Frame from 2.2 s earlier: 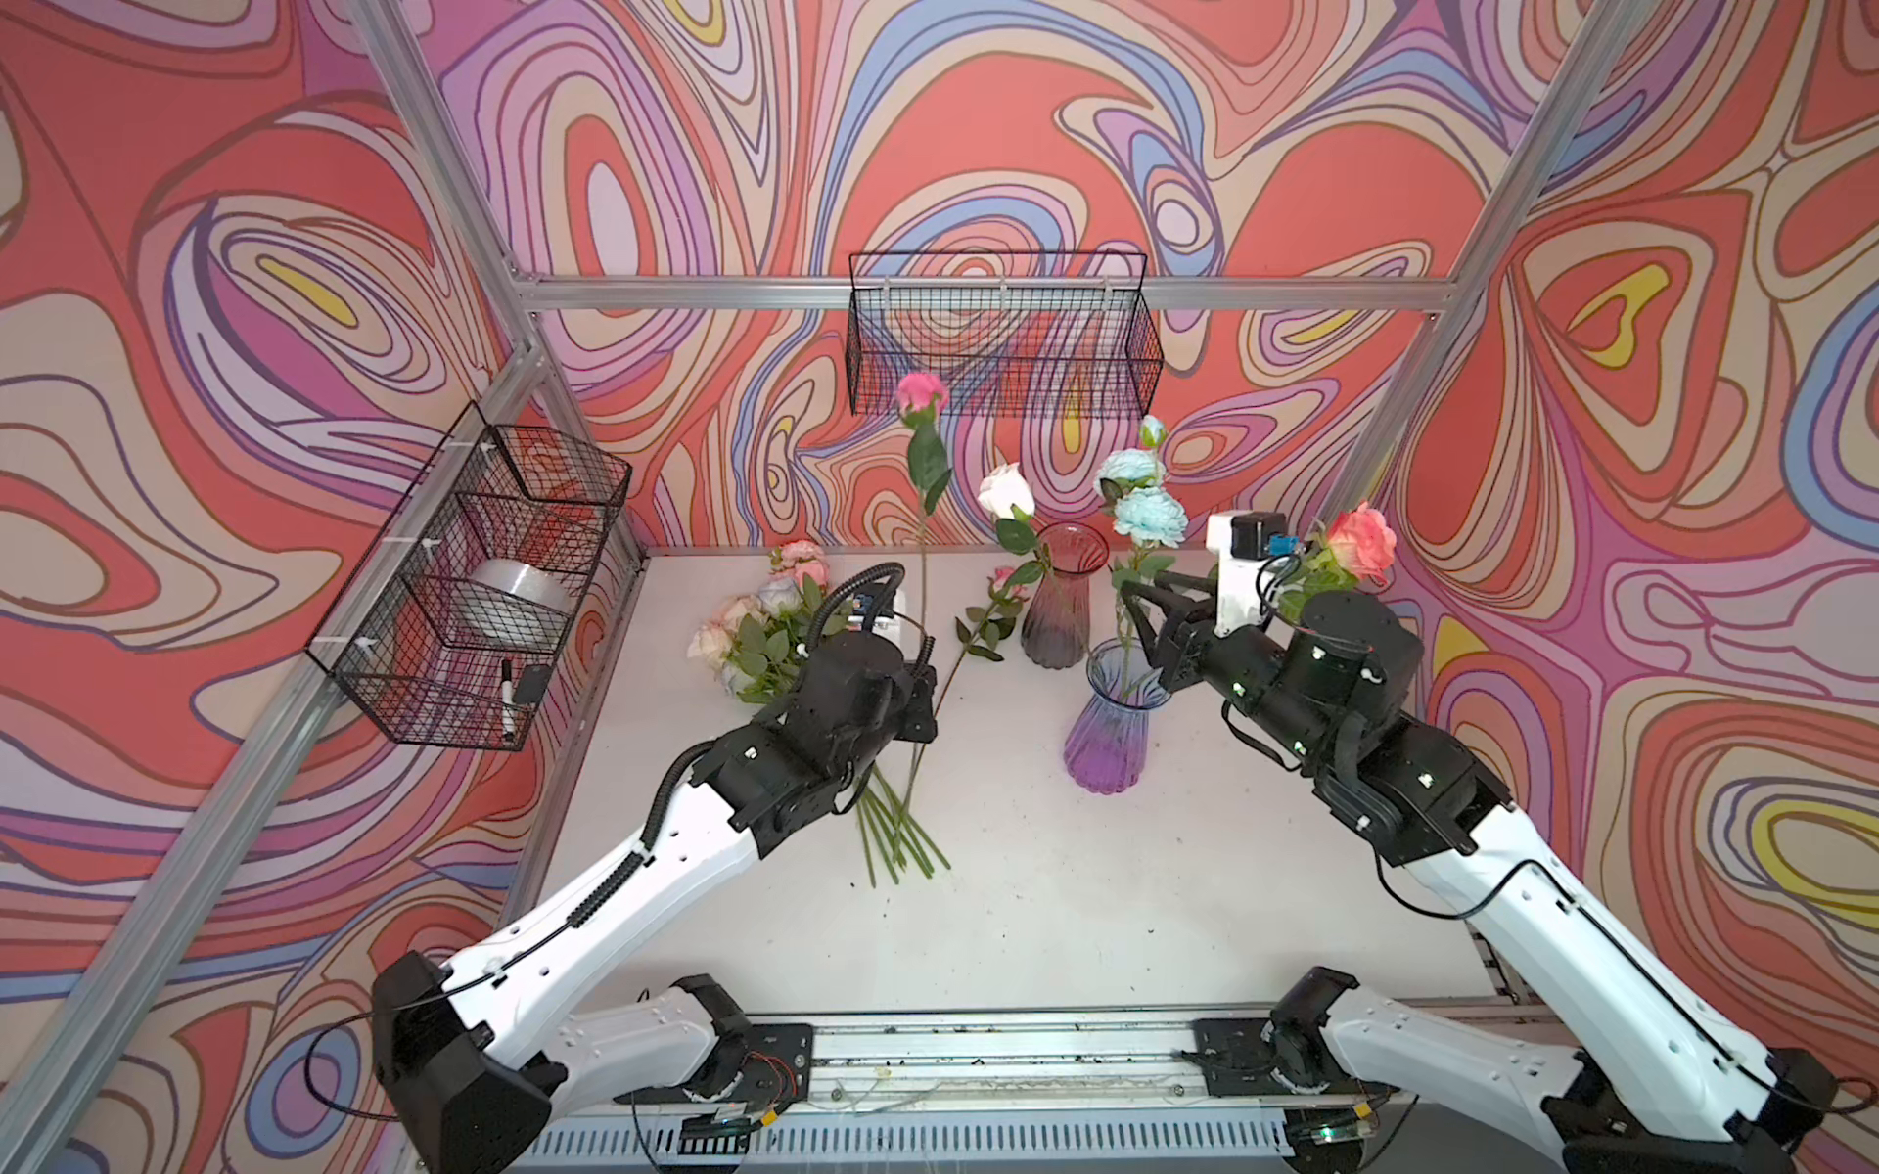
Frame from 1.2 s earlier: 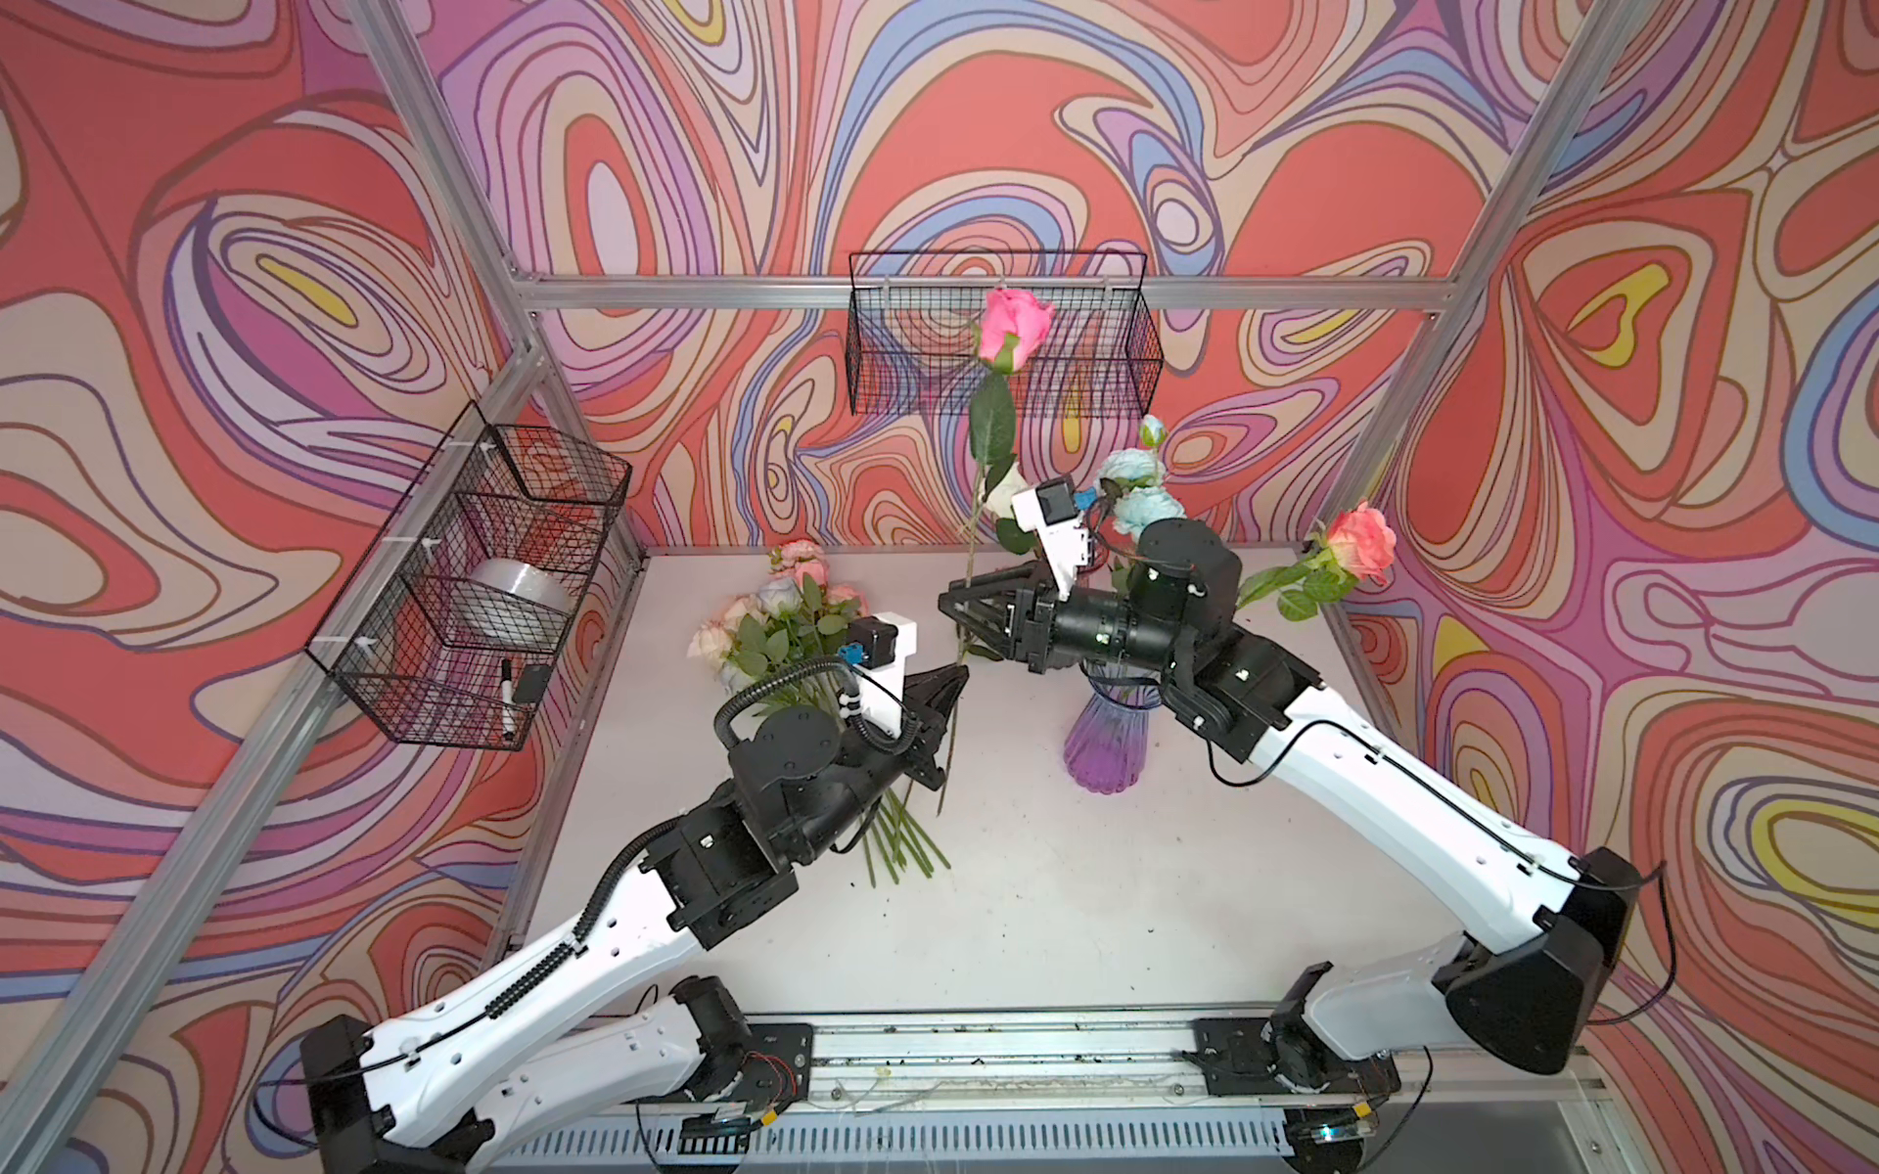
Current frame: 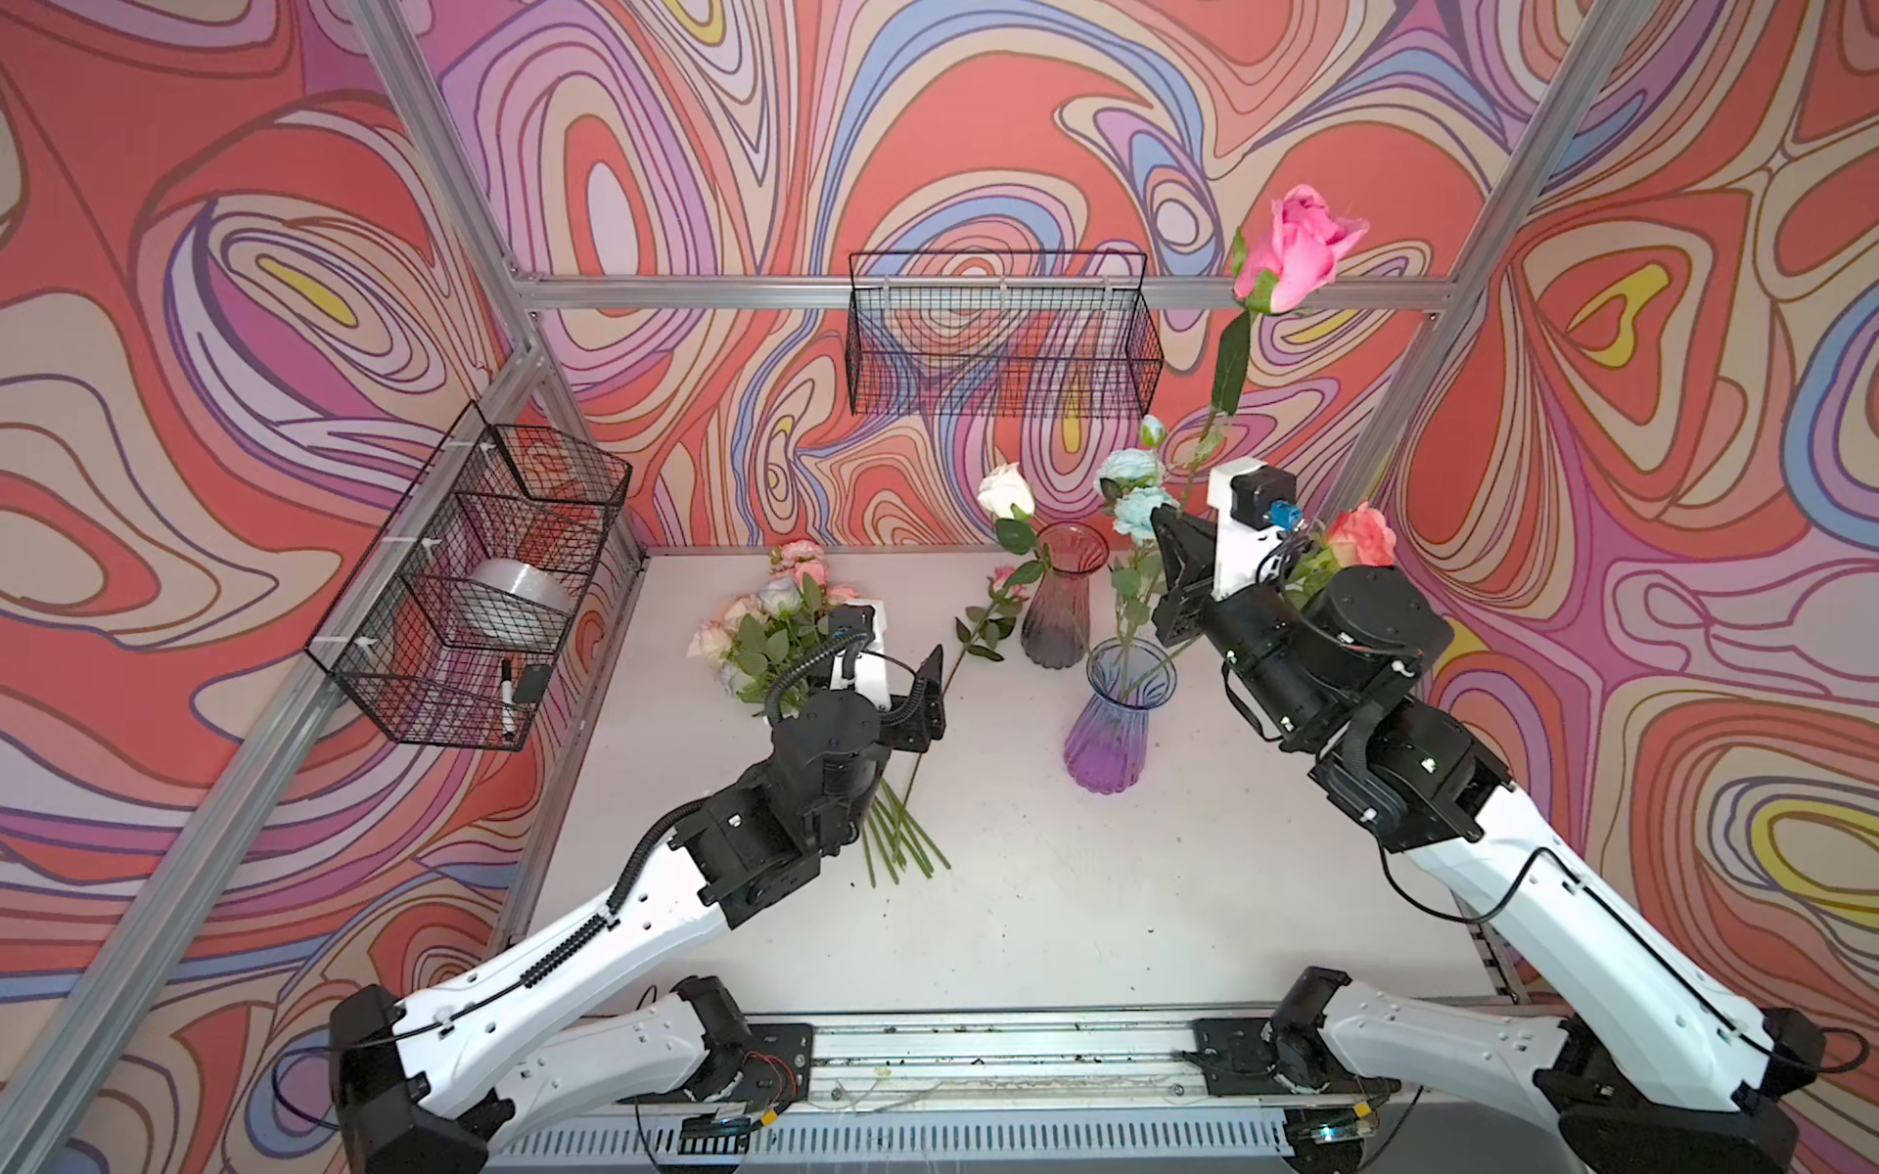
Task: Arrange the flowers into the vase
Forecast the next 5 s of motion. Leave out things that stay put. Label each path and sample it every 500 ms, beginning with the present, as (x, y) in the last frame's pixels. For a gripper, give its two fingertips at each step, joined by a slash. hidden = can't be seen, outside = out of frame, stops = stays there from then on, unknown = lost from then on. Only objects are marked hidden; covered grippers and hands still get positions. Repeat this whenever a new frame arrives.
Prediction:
hot pink rose: (1227, 411) (1218, 455) (1194, 497) (1170, 539) (1151, 572) stops
leafy pink rose: (969, 655) (969, 655) (969, 655) (969, 655) (969, 654) (971, 650) (958, 603) (927, 540) (887, 478) (931, 468) (954, 453)
robot's left gripper: (869, 642)/(939, 650) (874, 647)/(944, 655) (880, 650)/(949, 659) (889, 645)/(947, 650) (911, 717)/(949, 727) (933, 741)/(935, 742) (930, 665)/(933, 666) (936, 656)/(938, 656) (865, 660)/(867, 661) (881, 647)/(883, 648) (939, 647)/(941, 648)
robot's right gripper: (1157, 512)/(1157, 512) (1178, 540)/(1179, 540) (1149, 578)/(1170, 574) (1177, 564)/(1206, 561) (1166, 604)/(1193, 601) (1165, 609)/(1192, 606) (1169, 603)/(1196, 600) (1183, 568)/(1211, 565) (1163, 558)/(1190, 555) (1000, 563)/(1023, 538) (904, 576)/(913, 564)

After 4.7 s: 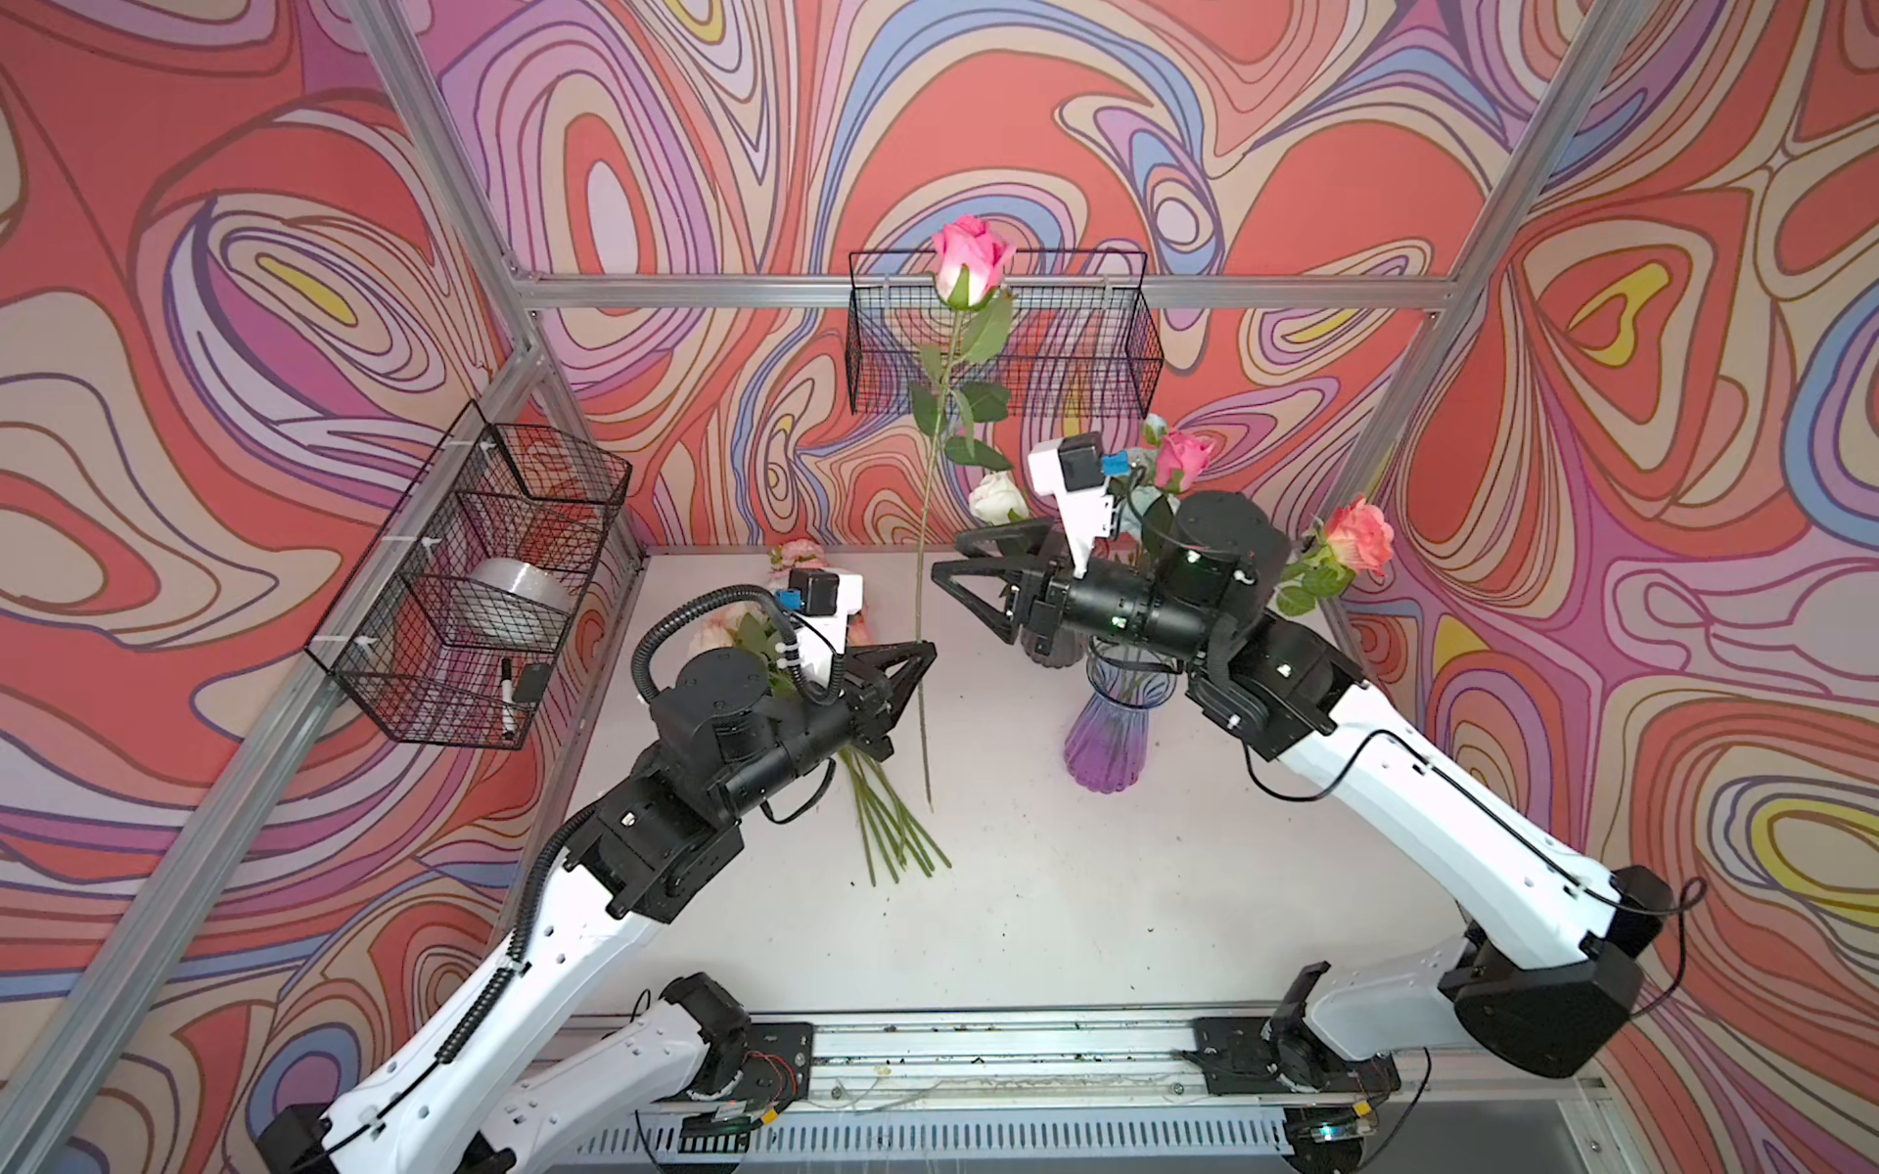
leafy pink rose: (951, 464) (956, 443) (1081, 426) (1224, 410) (1220, 489) (1160, 581) stops
peach pink rose: (851, 699) (851, 699) (851, 699) (851, 699) (851, 699) (851, 699) (851, 699) (851, 699) (852, 695) (857, 645) (861, 595)
robot's left gripper: (929, 650)/(931, 651) (936, 644)/(939, 645) (819, 677)/(883, 700) (773, 725)/(838, 736) (788, 725)/(853, 735) (802, 725)/(868, 735) (798, 739)/(828, 729) (832, 768)/(859, 758) (845, 746)/(858, 742) (853, 748)/(855, 748) (834, 703)/(836, 702)
robot's right gripper: (934, 570)/(954, 543) (902, 571)/(903, 571) (1023, 523)/(1023, 523) (1202, 482)/(1203, 482) (1173, 533)/(1184, 532) (1177, 548)/(1216, 546) (1190, 579)/(1190, 579) (1167, 646)/(1167, 646) stops

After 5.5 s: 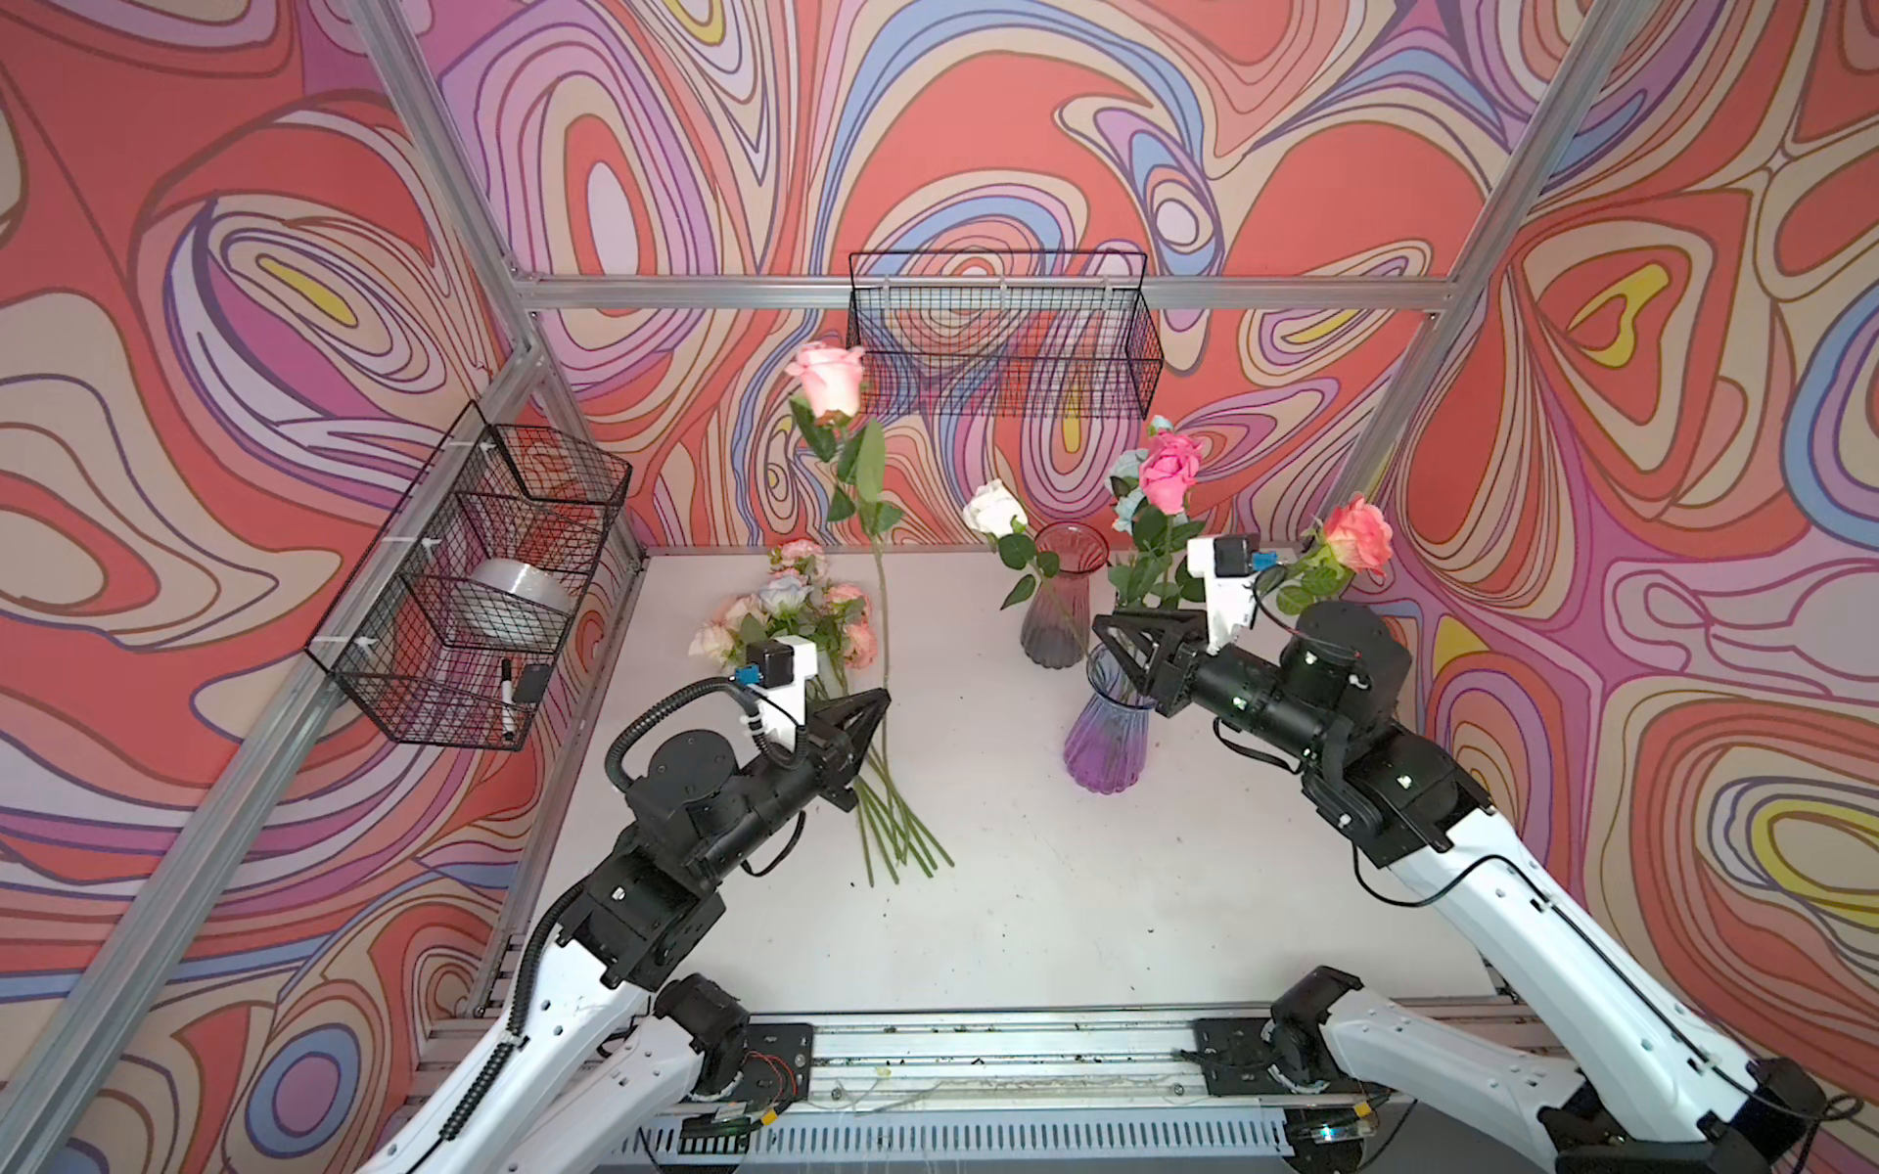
peach pink rose: (866, 549) (971, 542) (1057, 516) (1140, 455) (1201, 433) (1170, 509) (1144, 575) (1131, 595) stops
robot's left gripper: (887, 696)/(888, 696) (1005, 691)/(1007, 693) (997, 681)/(1011, 694) (858, 708)/(913, 736) (831, 724)/(887, 747) (830, 728)/(886, 750) (841, 730)/(898, 752) (844, 729)/(903, 742) (812, 741)/(859, 732) (837, 758)/(865, 747) (837, 744)/(852, 736)
robot's right gripper: (1094, 622)/(1110, 615) (1005, 656)/(1019, 639) (1000, 635)/(1000, 635) (1127, 546)/(1127, 546) (1181, 527)/(1181, 527) (1156, 572)/(1156, 572) (1139, 592)/(1164, 588) (1159, 603)/(1197, 596) (1241, 600)/(1275, 602) (1172, 665)/(1172, 665) (1160, 672)/(1160, 672)

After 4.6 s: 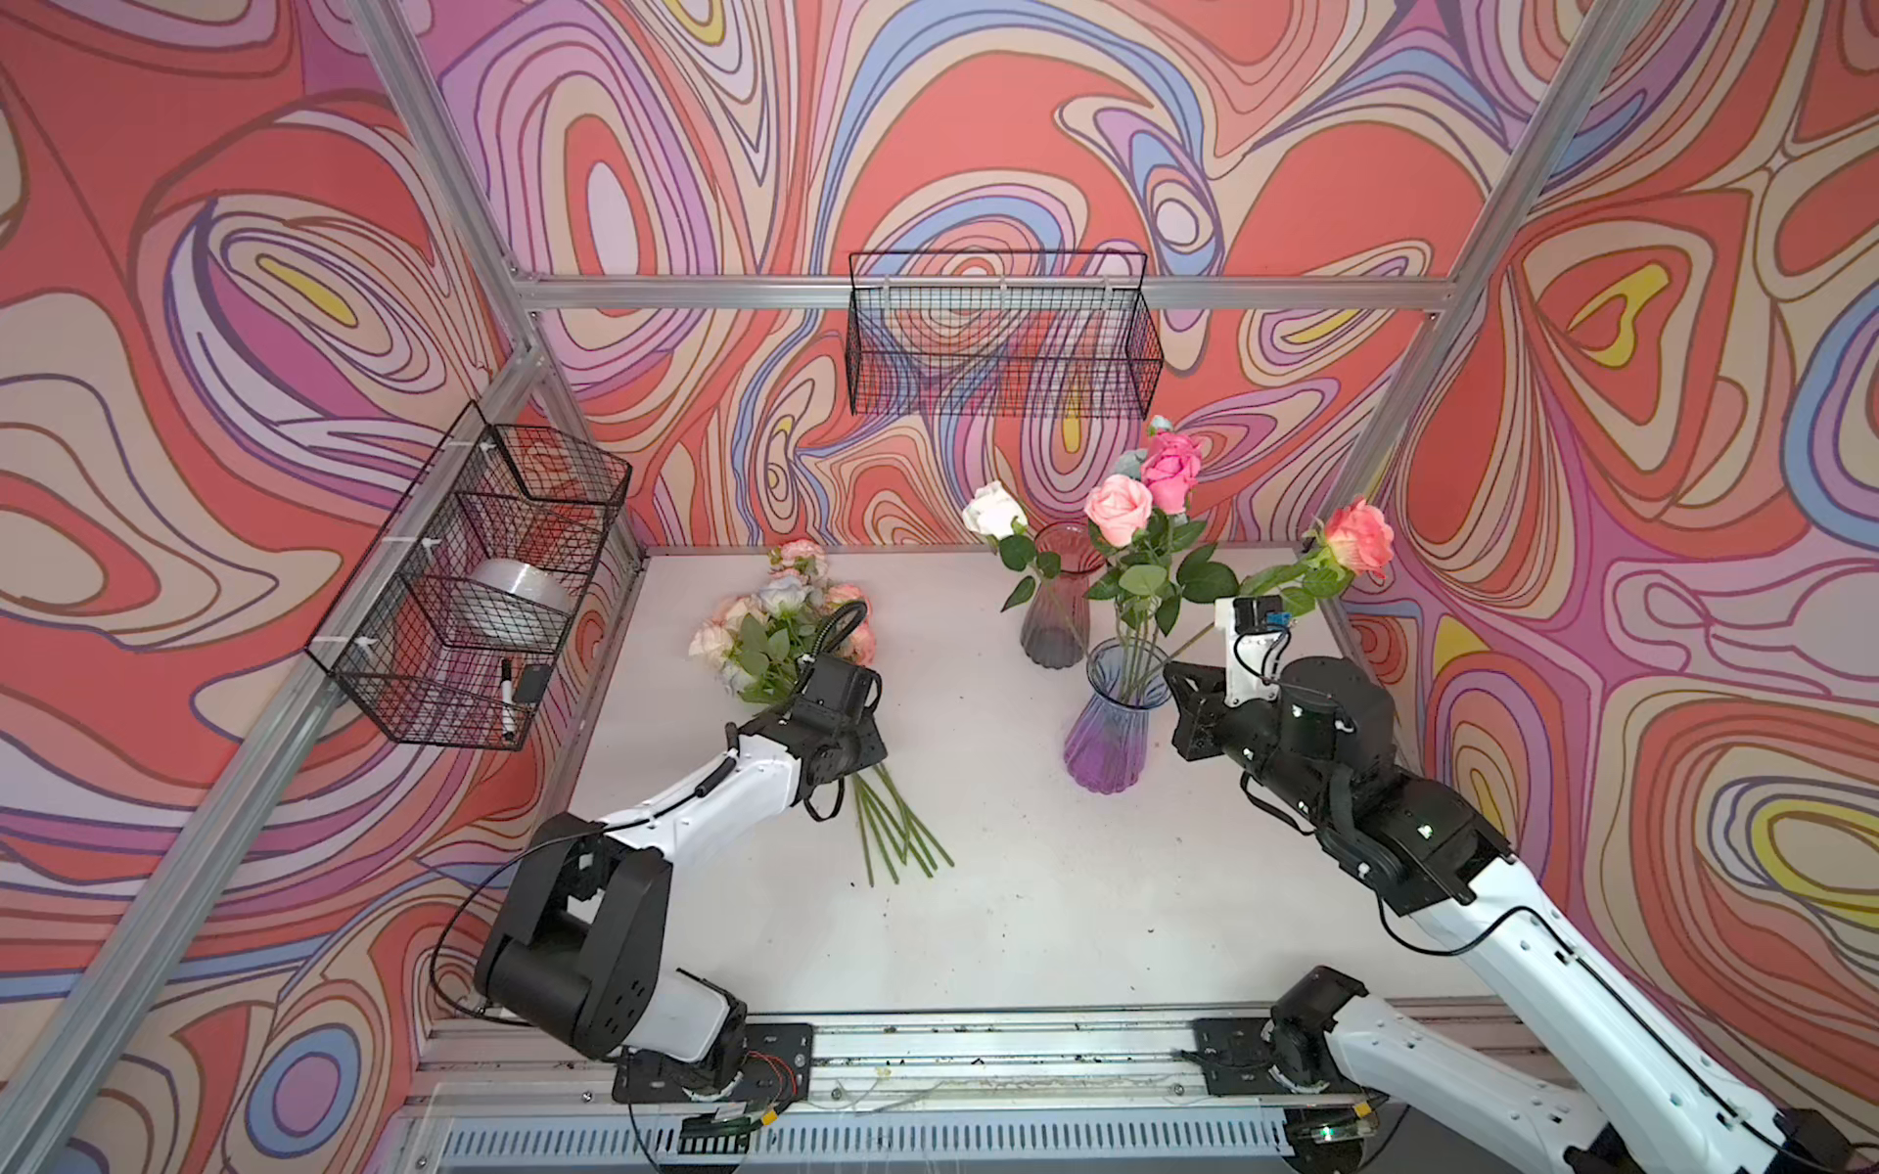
large cream rose: (802, 725) (802, 725) (805, 720) (808, 689) (860, 633) (942, 592) (941, 587) (940, 583) (946, 585) (967, 575) (1149, 487)
robot's left gripper: (842, 748)/(868, 738) (838, 738)/(854, 730) (838, 733)/(844, 730) (835, 707)/(836, 706) (856, 661)/(857, 661) (963, 712)/(965, 714) (973, 711)/(975, 713) (947, 697)/(950, 699) (958, 697)/(960, 699) (960, 695)/(970, 702) (863, 692)/(924, 726)
robot's right gripper: (1167, 668)/(1167, 668) (1158, 673)/(1158, 673) (1155, 672)/(1155, 672) (1154, 672)/(1154, 672) (1118, 670)/(1133, 665) (1034, 662)/(1052, 646) (967, 666)/(978, 653) (1015, 668)/(1031, 649) (969, 678)/(982, 658) (953, 663)/(954, 663) (1100, 591)/(1100, 591)

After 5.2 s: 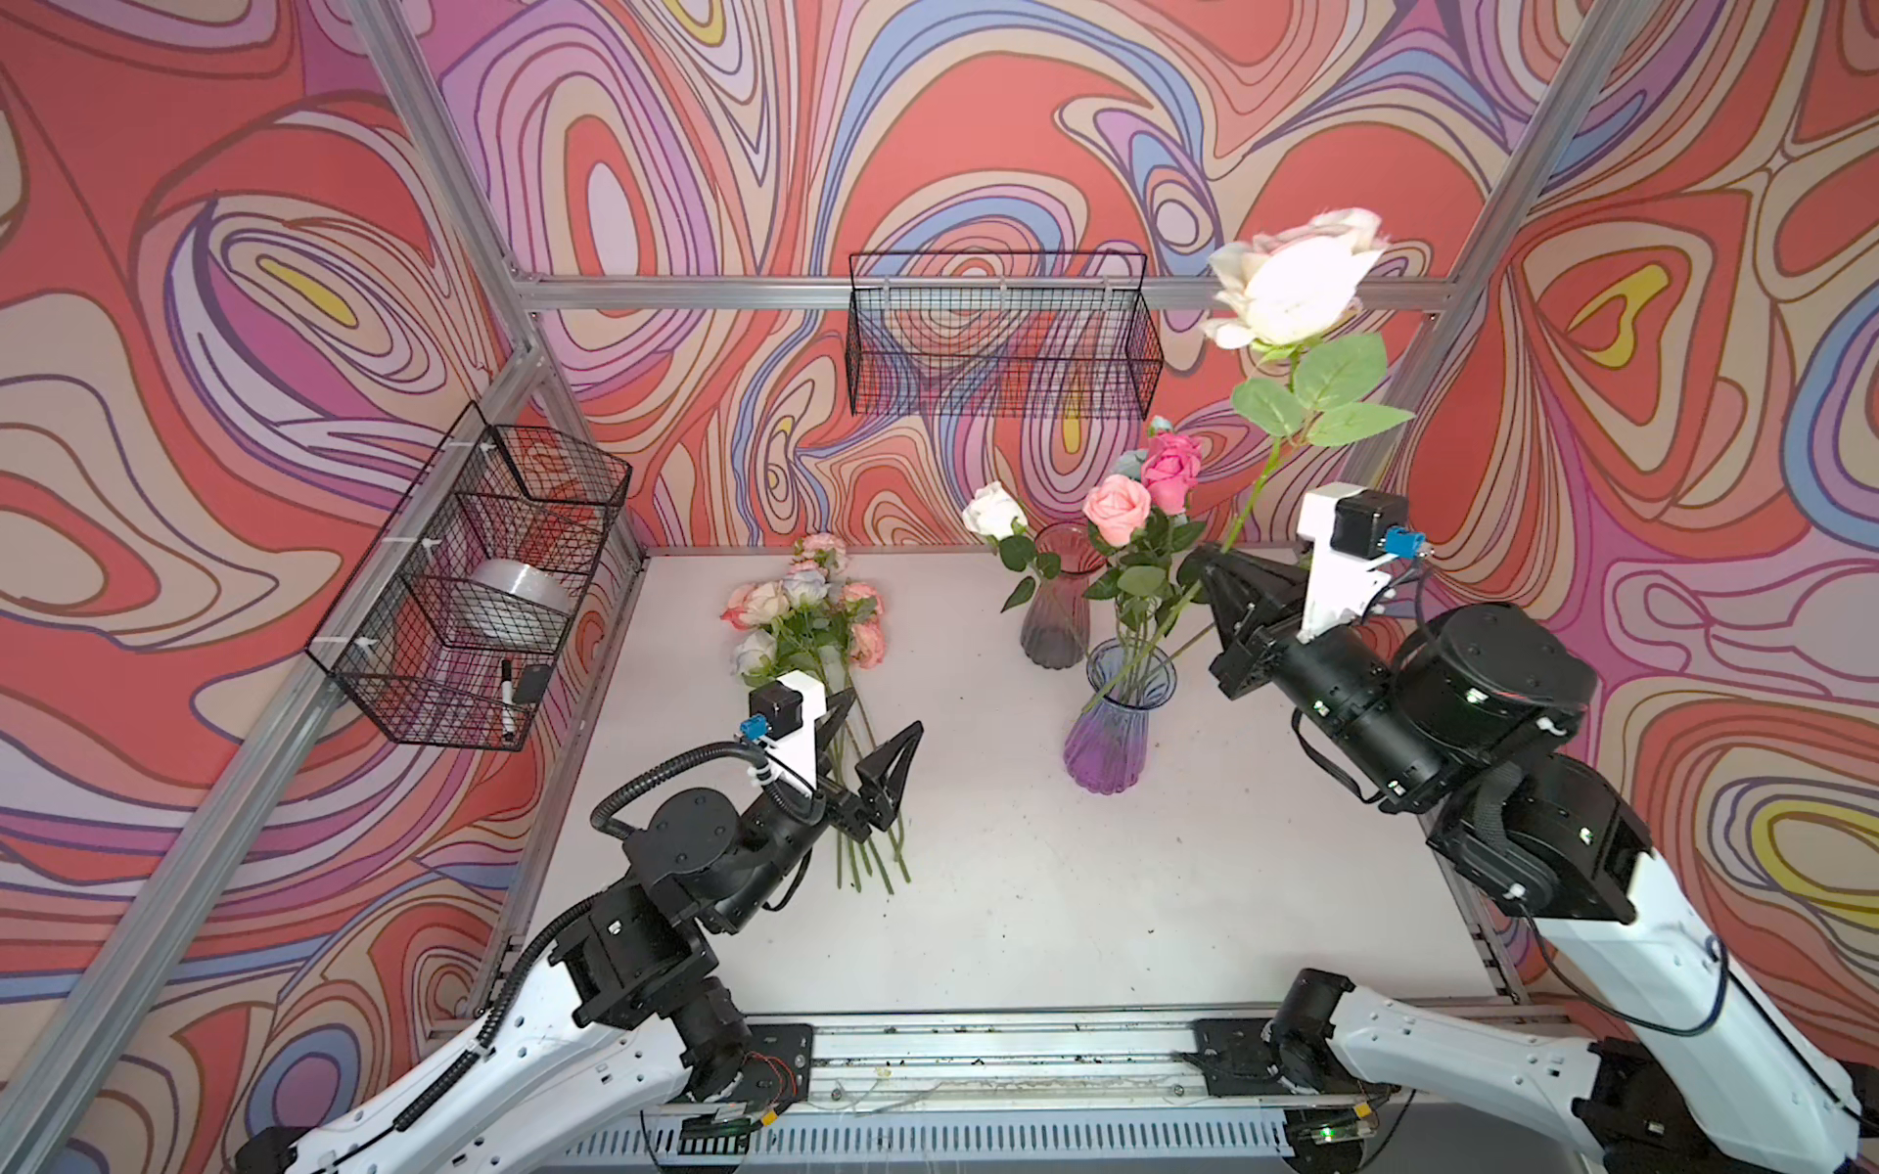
hot pink rose: (1151, 569) (1151, 569) (1151, 569) (1151, 569) (1151, 569) (1151, 569) (1151, 569) (1150, 569) (1136, 566) (1133, 563) (1207, 517)
leafy pink rose: (1157, 581) (1157, 581) (1157, 581) (1149, 584) (1154, 581) (1154, 581) (1154, 581) (1153, 581) (1138, 578) (1136, 575) (1210, 529)
peach pink rose: (1127, 599) (1127, 599) (1127, 599) (1122, 595) (1122, 590) (1122, 590) (1122, 590) (1121, 590) (1115, 591) (1115, 595) (1193, 540)
large cream rose: (1263, 434) (1256, 423) (1224, 464) (1188, 555) (1228, 599) (1233, 602) (1233, 602) (1235, 598) (1215, 581) (1213, 573) (1295, 538)
purple glass vase: (1116, 716) (1116, 716) (1116, 716) (1116, 716) (1116, 716) (1116, 716) (1116, 716) (1116, 716) (1113, 716) (1114, 710) (1169, 661)
small white rose: (1057, 596) (1057, 596) (1057, 596) (1057, 596) (1057, 596) (1057, 596) (1057, 596) (1057, 596) (1051, 603) (1053, 612) (1119, 546)
coral rose: (1271, 602) (1271, 602) (1271, 602) (1272, 603) (1274, 610) (1277, 616) (1277, 616) (1273, 609) (1253, 586) (1247, 576) (1327, 549)
light blue flower sprig: (1136, 564) (1136, 564) (1136, 564) (1136, 564) (1136, 564) (1136, 564) (1136, 564) (1135, 563) (1124, 561) (1121, 557) (1196, 512)
robot's left gripper: (858, 692)/(920, 725) (858, 695)/(919, 726) (859, 696)/(920, 726) (868, 697)/(928, 727) (875, 701)/(934, 731) (840, 715)/(902, 724) (827, 755)/(887, 754) stops
robot's right gripper: (1196, 551)/(1196, 551) (1224, 519)/(1225, 519) (1210, 542)/(1210, 542) (1176, 573)/(1202, 571) (1217, 562)/(1255, 561) (1248, 613)/(1280, 618) (1183, 697)/(1213, 708) (1165, 674)/(1184, 685) (1157, 681)/(1165, 685) (1162, 674)/(1165, 676) (1227, 621)/(1230, 624)

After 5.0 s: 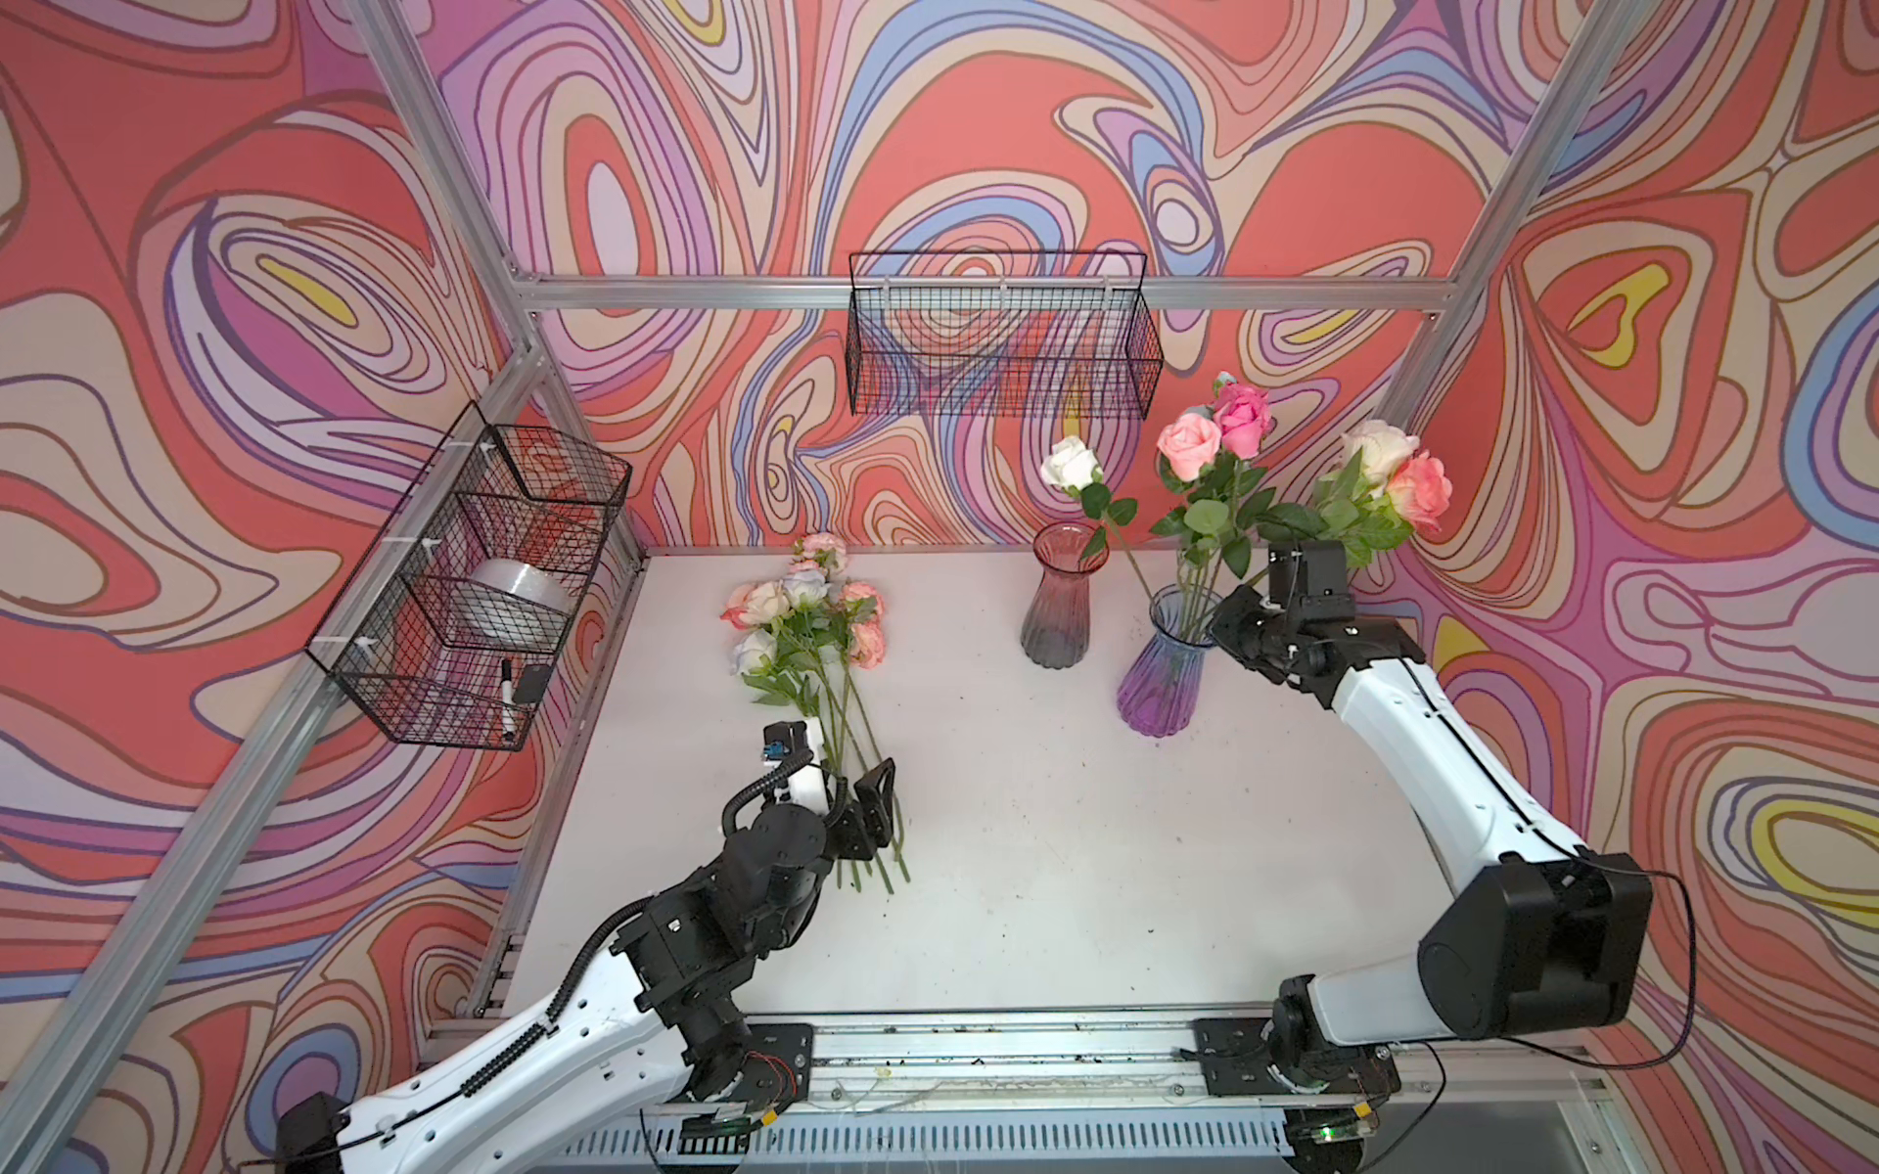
hot pink rose: (1207, 519) (1217, 485) (1221, 470) stops
leafy pink rose: (1210, 531) (1220, 497) (1224, 481) stops
peach pink rose: (1192, 543) (1204, 503) (1208, 484) stops
large cream rose: (1295, 540) (1301, 506) (1305, 492) stops
purple glass vase: (1169, 663) (1179, 625) (1183, 608) stops
red-grey glass vase: (1060, 596) (1060, 596) (1060, 596) (1060, 596) (1060, 596) (1060, 596) (1060, 596) (1059, 596) (1053, 598) (1047, 614) (1045, 643)
small white rose: (1119, 549) (1133, 509) (1139, 490) (1139, 490) (1139, 490) (1134, 494) (1130, 494) (1127, 493) (1127, 493) (1125, 502) (1155, 485)
coral rose: (1327, 552) (1329, 516) stops
light blue flower sprig: (1195, 514) (1207, 482) (1213, 467) stops
robot's right gripper: (1223, 626)/(1226, 628) (1235, 571)/(1237, 573) (1225, 571)/(1245, 587) (1257, 570)/(1281, 589) (1117, 574)/(1142, 590) (1090, 548)/(1116, 564) (1088, 554)/(1105, 565) (1090, 557)/(1098, 562) (1090, 558)/(1093, 560) (1086, 570)/(1088, 572) (1085, 600)/(1088, 601)

